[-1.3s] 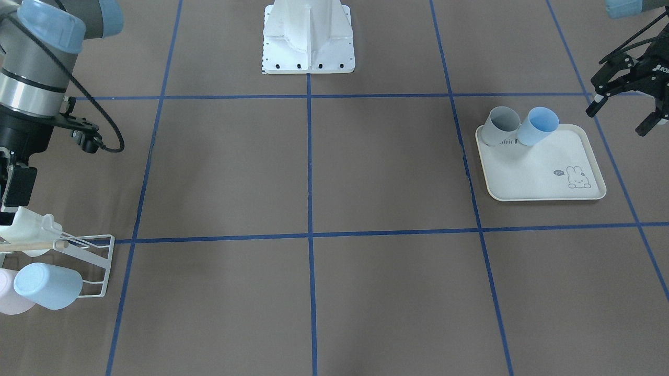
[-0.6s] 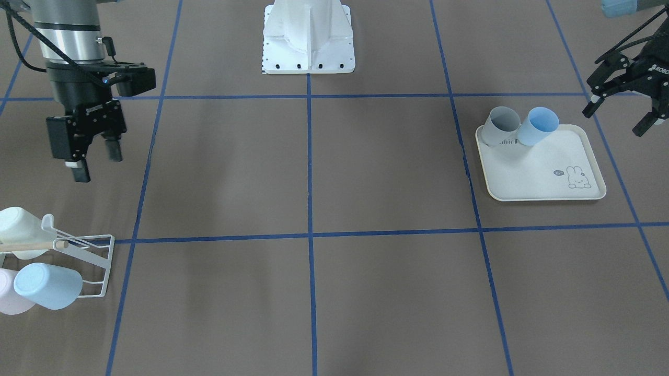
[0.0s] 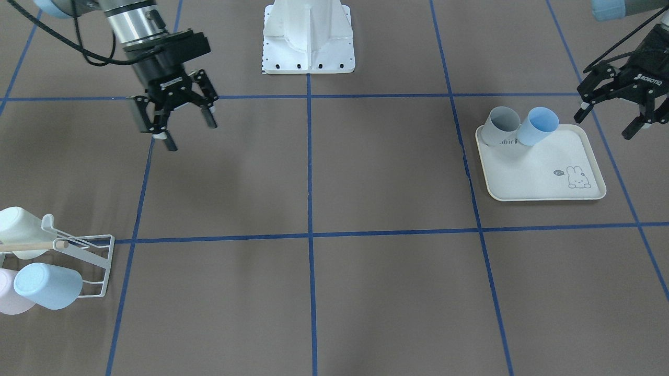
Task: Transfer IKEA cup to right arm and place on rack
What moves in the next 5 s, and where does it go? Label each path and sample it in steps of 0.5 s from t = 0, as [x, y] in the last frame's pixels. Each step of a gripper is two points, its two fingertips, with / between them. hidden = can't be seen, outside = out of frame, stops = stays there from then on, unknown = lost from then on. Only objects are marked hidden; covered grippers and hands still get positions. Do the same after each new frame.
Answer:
light blue cup: [537, 126] [537, 126] [537, 126] [537, 126] [547, 128] [551, 127] [521, 101] [491, 76] [443, 58] [352, 55] [331, 57]
robot's left gripper: [609, 139]/[566, 126] [597, 135]/[559, 125] [581, 124]/[547, 115] [568, 127]/[542, 119] [552, 125]/[552, 125] [585, 131]/[584, 131] [598, 129]/[597, 129] [545, 97]/[545, 97] [466, 60]/[465, 60] [370, 63]/[369, 62] [350, 67]/[350, 67]
robot's right gripper: [254, 108]/[221, 131] [278, 94]/[247, 119] [276, 95]/[246, 119] [276, 96]/[245, 120] [276, 96]/[245, 120] [280, 94]/[250, 119] [298, 91]/[271, 116] [315, 76]/[293, 104] [323, 69]/[305, 97] [326, 65]/[309, 92] [327, 62]/[310, 90]

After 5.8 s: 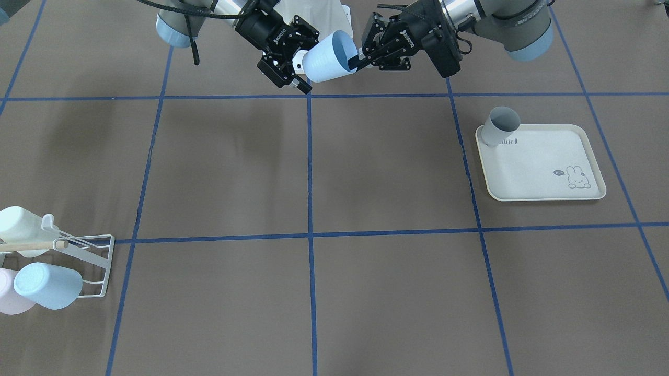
light blue cup: [329, 57] [328, 61] [328, 62] [328, 61] [328, 61] [300, 88] [272, 115] [205, 136] [123, 155] [41, 173] [14, 187]
robot's left gripper: [350, 68]/[350, 67] [348, 70]/[347, 70] [348, 71]/[348, 70] [348, 70]/[348, 70] [355, 73]/[346, 63] [415, 103]/[389, 77] [496, 141]/[462, 119] [600, 151]/[558, 131] [633, 149]/[588, 130] stops
robot's right gripper: [327, 62]/[310, 90] [327, 62]/[310, 89] [328, 63]/[312, 89] [329, 67]/[317, 87] [327, 70]/[314, 89] [310, 93]/[293, 109] [275, 120]/[257, 133] [204, 145]/[187, 155] [98, 164]/[85, 177] outside outside

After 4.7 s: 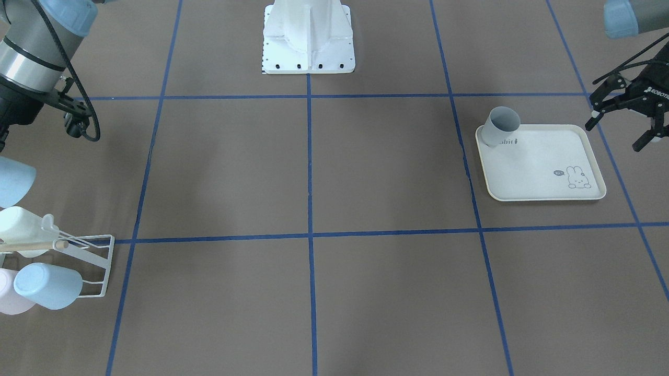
light blue cup: [8, 181] [18, 191] [27, 202] [33, 207] [39, 210] [45, 215] [55, 224] [61, 230] stops
robot's left gripper: [633, 149]/[588, 130] [632, 149]/[588, 130] [632, 149]/[588, 130] [632, 150]/[588, 130] [633, 150]/[589, 131] [632, 150]/[588, 131] [632, 150]/[588, 131] [632, 151]/[589, 132] [633, 151]/[589, 132] [634, 147]/[590, 129] [602, 138]/[564, 124]
robot's right gripper: outside outside outside [1, 193]/[2, 213] [14, 200]/[16, 220] [15, 202]/[19, 224] [13, 201]/[19, 225] [16, 198]/[25, 227] [59, 188]/[62, 212] [143, 165]/[118, 186] [218, 140]/[179, 161]

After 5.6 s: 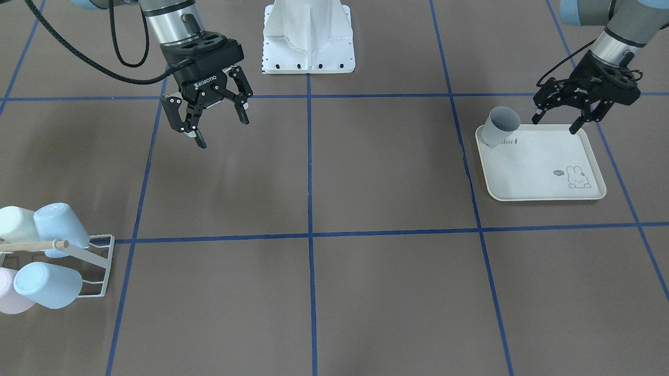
grey cup: [500, 126] [500, 126] [500, 126] [511, 128] [528, 129] [496, 109] [447, 82] [398, 54] [368, 48] [353, 55] [349, 58]
robot's left gripper: [570, 132]/[535, 123] [548, 127]/[515, 118] [525, 126]/[505, 121] [520, 126]/[519, 126] [552, 130]/[551, 129] [516, 123]/[516, 123] [449, 76]/[448, 76] [401, 54]/[400, 53] [372, 58]/[371, 57] [371, 65]/[370, 64] [368, 69]/[368, 68]
robot's right gripper: [243, 124]/[205, 145] [245, 123]/[207, 145] [245, 123]/[208, 144] [248, 121]/[211, 143] [265, 119]/[232, 144] [302, 108]/[278, 139] [323, 86]/[303, 118] [338, 70]/[321, 100] [344, 57]/[328, 87] stops

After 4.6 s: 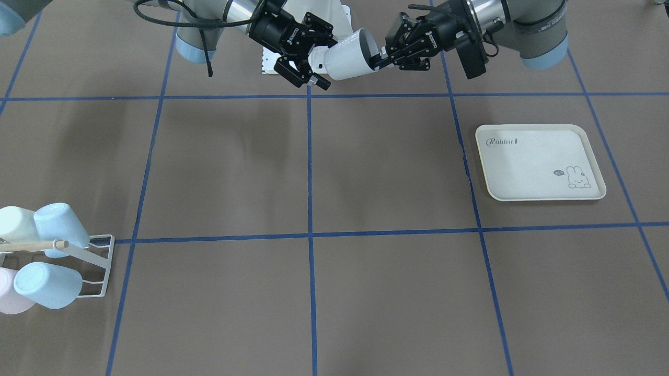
grey cup: [351, 56] [349, 58] [347, 60] [346, 61] [346, 62] [326, 80] [306, 98] [287, 117] [165, 137] hidden hidden
robot's left gripper: [371, 66]/[370, 65] [368, 69]/[367, 69] [366, 69]/[366, 68] [366, 70]/[366, 69] [365, 69]/[364, 67] [393, 87]/[376, 63] [456, 118]/[429, 90] [560, 151]/[521, 128] [668, 159]/[618, 137] outside/[654, 139] outside/[655, 138]
robot's right gripper: [344, 54]/[329, 85] [344, 52]/[329, 82] [344, 52]/[329, 82] [344, 57]/[332, 81] [344, 60]/[332, 82] [340, 67]/[328, 88] [326, 87]/[313, 108] [273, 111]/[255, 127] [157, 125]/[140, 138] outside outside

